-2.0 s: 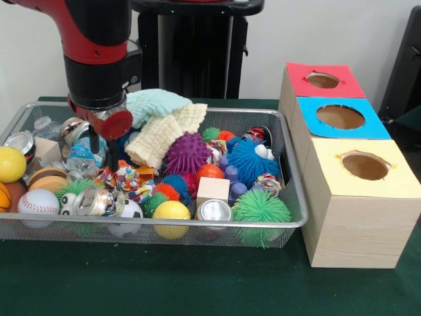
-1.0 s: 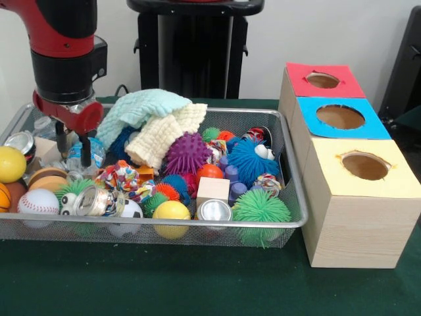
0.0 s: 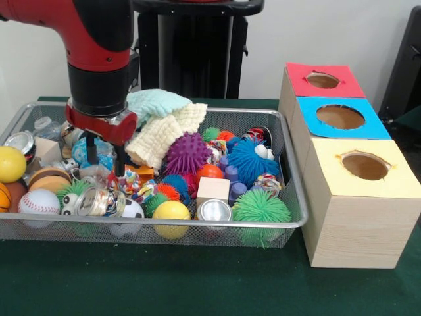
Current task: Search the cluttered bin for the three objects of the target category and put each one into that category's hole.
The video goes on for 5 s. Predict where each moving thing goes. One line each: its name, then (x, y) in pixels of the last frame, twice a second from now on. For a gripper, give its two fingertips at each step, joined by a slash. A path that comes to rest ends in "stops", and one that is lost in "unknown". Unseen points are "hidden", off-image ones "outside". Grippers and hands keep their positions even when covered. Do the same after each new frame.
crushed plastic bottle with blue label: (96, 163) (99, 163) (103, 168) (110, 169) (106, 165) (103, 163) (102, 163) (98, 163) (94, 165) (87, 163) (86, 162)
crushed gold and silver can: (101, 202) (101, 202) (100, 202) (101, 203) (101, 203) (101, 203) (101, 203) (101, 202) (97, 205) (74, 199) (68, 199)
small soccer ball: (126, 217) (126, 217) (126, 217) (127, 217) (127, 217) (127, 217) (127, 217) (127, 217) (125, 218) (114, 219) (111, 219)
white baseball: (39, 208) (39, 208) (39, 208) (39, 208) (39, 208) (39, 208) (39, 208) (39, 208) (39, 208) (30, 208) (28, 207)
gripper: (112, 173)/(91, 164) (116, 174)/(95, 165) (125, 185)/(104, 177) (139, 196)/(117, 188) (145, 195)/(122, 187) (139, 192)/(116, 183) (123, 188)/(100, 179) (113, 186)/(91, 176) (110, 191)/(88, 181) (95, 200)/(73, 189) (88, 201)/(66, 189)

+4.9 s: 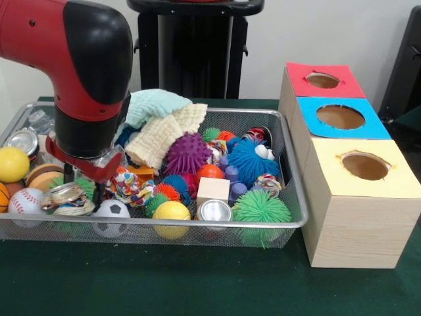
crushed gold and silver can: (68, 199) (69, 199) (74, 199) stops
multicolored dotted cloth: (132, 186) (131, 186) (134, 185) (137, 181) (140, 180) (142, 180) (142, 180) (136, 180) stops
gripper: (88, 201)/(67, 189) (88, 199)/(66, 188) (98, 193)/(77, 182) (115, 181)/(95, 171) (124, 176)/(104, 167) (126, 177)/(106, 168) (124, 177)/(104, 168) (117, 183)/(96, 174) (95, 193)/(71, 188) (100, 194)/(75, 190) (133, 193)/(108, 189)

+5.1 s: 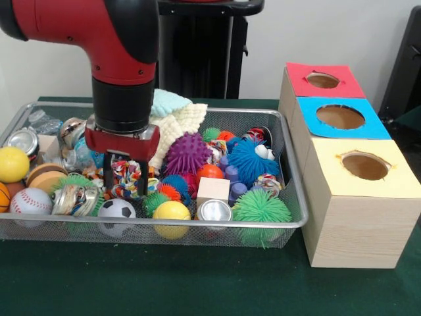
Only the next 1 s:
crushed gold and silver can: (76, 200) (60, 194) (66, 199)
gripper: (133, 194)/(109, 189) (111, 197)/(85, 195) (121, 191)/(96, 198)

